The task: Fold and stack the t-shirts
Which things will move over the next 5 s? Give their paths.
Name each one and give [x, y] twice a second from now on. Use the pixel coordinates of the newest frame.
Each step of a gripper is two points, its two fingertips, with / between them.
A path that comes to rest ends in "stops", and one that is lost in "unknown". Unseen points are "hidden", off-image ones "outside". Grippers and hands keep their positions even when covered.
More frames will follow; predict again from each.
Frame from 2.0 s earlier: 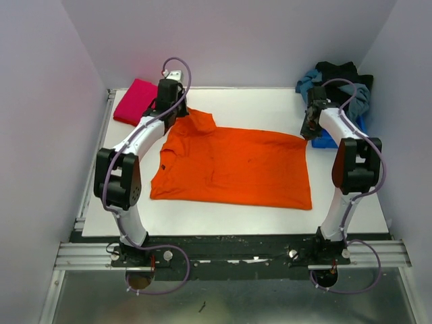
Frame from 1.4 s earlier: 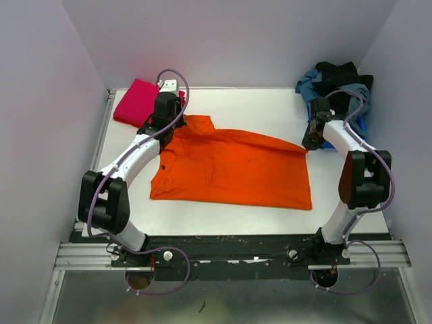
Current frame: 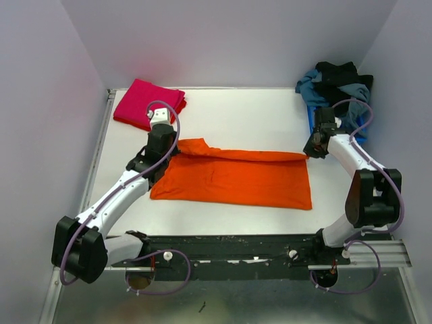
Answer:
robot's left gripper: [172, 141]/[172, 141] [167, 155]/[167, 155] [167, 170]/[167, 170] [167, 180]/[167, 180] [160, 176]/[172, 173] [167, 156]/[176, 153] [171, 142]/[171, 142] [172, 147]/[172, 147] [167, 142]/[167, 142] [163, 145]/[163, 145] [166, 142]/[166, 142]
robot's right gripper: [310, 155]/[310, 155] [309, 162]/[309, 162] [309, 166]/[309, 166] [309, 171]/[310, 172] [303, 160]/[309, 163] [297, 160]/[298, 160] [301, 162]/[301, 162] [303, 163]/[303, 163] [305, 156]/[305, 156] [251, 155]/[251, 155] [209, 163]/[209, 163]

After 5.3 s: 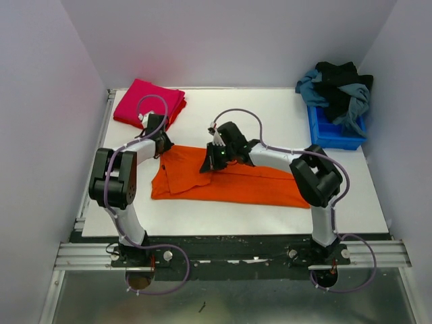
orange t-shirt: [231, 177] [231, 176] [231, 176] [231, 176] [231, 176] [231, 176] [230, 174] [235, 175] [241, 177] stops
robot's left gripper: [167, 146]/[167, 146] [165, 146]/[165, 146] [157, 140]/[157, 140] [158, 160]/[158, 160] [171, 156]/[171, 156] [175, 161]/[175, 161] [177, 157]/[177, 157] [205, 136]/[205, 136] [237, 125]/[237, 125] [243, 121]/[243, 121] [226, 114]/[226, 114]
robot's right gripper: [201, 172]/[201, 172] [203, 180]/[203, 180] [208, 164]/[208, 164] [241, 174]/[241, 174] [262, 180]/[262, 180] [273, 191]/[273, 191] [270, 194]/[270, 194] [250, 201]/[250, 201] [227, 201]/[227, 201] [260, 153]/[260, 153] [255, 136]/[255, 136]

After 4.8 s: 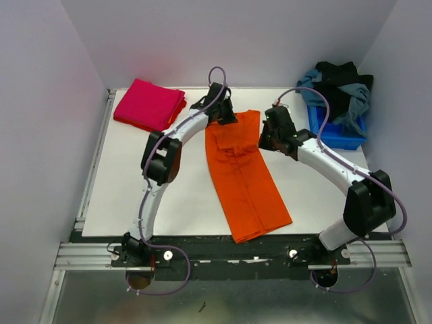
orange t-shirt: [243, 177] [243, 175] [244, 174] [249, 171] [251, 169] [251, 169] [251, 169] [251, 169] [251, 168] [248, 166] [241, 164]
robot's left gripper: [236, 121]/[236, 121] [214, 137]/[214, 137] [207, 147]/[207, 147] [203, 138]/[203, 138] [211, 130]/[211, 130] [217, 122]/[217, 122] [222, 151]/[222, 151] [221, 182]/[221, 182] [233, 181]/[233, 181] [230, 176]/[230, 176] [222, 175]/[222, 175]
robot's right gripper: [260, 143]/[260, 143] [254, 129]/[254, 129] [252, 132]/[252, 132] [257, 133]/[257, 133] [266, 124]/[266, 124] [271, 122]/[271, 122] [277, 163]/[277, 163] [283, 190]/[283, 190] [279, 198]/[279, 198] [270, 196]/[270, 196] [265, 192]/[265, 192]

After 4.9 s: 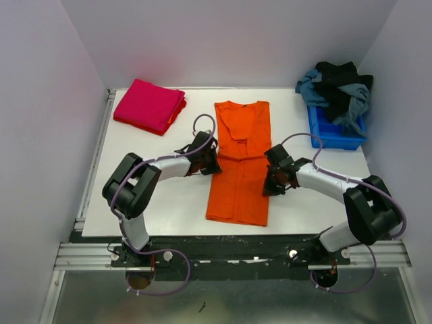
orange t-shirt: [241, 164] [242, 165] [242, 165] [242, 165] [242, 165] [242, 165] [242, 165] [242, 165] [242, 164] [244, 162] [245, 155]
robot's left gripper: [222, 171]/[222, 171] [216, 184]/[217, 184] [202, 206]/[204, 206] [203, 208]/[205, 208] [205, 208]/[207, 208] [206, 212]/[208, 212] [205, 219]/[209, 219] [209, 219]/[209, 219] [216, 214]/[216, 214] [220, 213]/[220, 213] [224, 190]/[224, 190]
robot's right gripper: [264, 193]/[264, 193] [268, 210]/[272, 211] [269, 226]/[273, 227] [265, 224]/[270, 225] [265, 223]/[270, 225] [267, 225]/[267, 225] [266, 224]/[266, 224] [266, 224]/[266, 224] [267, 217]/[267, 217] [273, 208]/[273, 208] [275, 185]/[275, 185]

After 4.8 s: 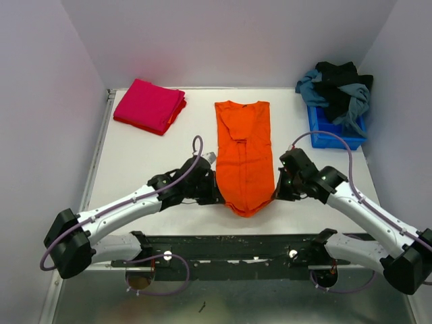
orange t-shirt: [244, 159] [245, 149] [245, 145] [245, 141] stops
robot's left gripper: [225, 201]/[225, 201] [223, 172]/[223, 172] [226, 155]/[226, 155] [223, 148]/[223, 148] [222, 143]/[222, 143] [209, 147]/[222, 142] [213, 165]/[221, 163] [213, 170]/[220, 168] [215, 174]/[220, 172] [217, 176]/[221, 175] [220, 178]/[220, 178]
robot's right gripper: [274, 196]/[274, 196] [273, 164]/[273, 164] [271, 154]/[271, 154] [272, 143]/[272, 143] [271, 140]/[271, 140] [271, 143]/[282, 147] [276, 172]/[281, 174] [273, 176]/[278, 177] stops

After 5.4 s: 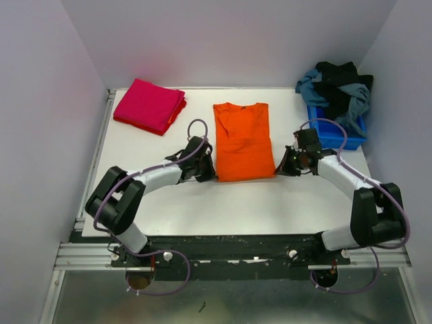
robot's left gripper: [218, 178]/[218, 178] [214, 179]/[214, 179] [212, 158]/[212, 158] [211, 135]/[211, 135] [216, 122]/[216, 122] [209, 121]/[222, 115] [204, 133]/[217, 129] [209, 133]/[221, 128] [190, 125]/[202, 124] [163, 123]/[171, 125] [162, 129]/[168, 131]
robot's right gripper: [276, 172]/[276, 172] [282, 178]/[282, 178] [283, 160]/[283, 160] [275, 133]/[275, 133] [276, 128]/[276, 128] [269, 119]/[283, 126] [273, 130]/[284, 135] [270, 133]/[279, 138] [270, 130]/[279, 134] [269, 125]/[278, 129] [268, 126]/[277, 131]

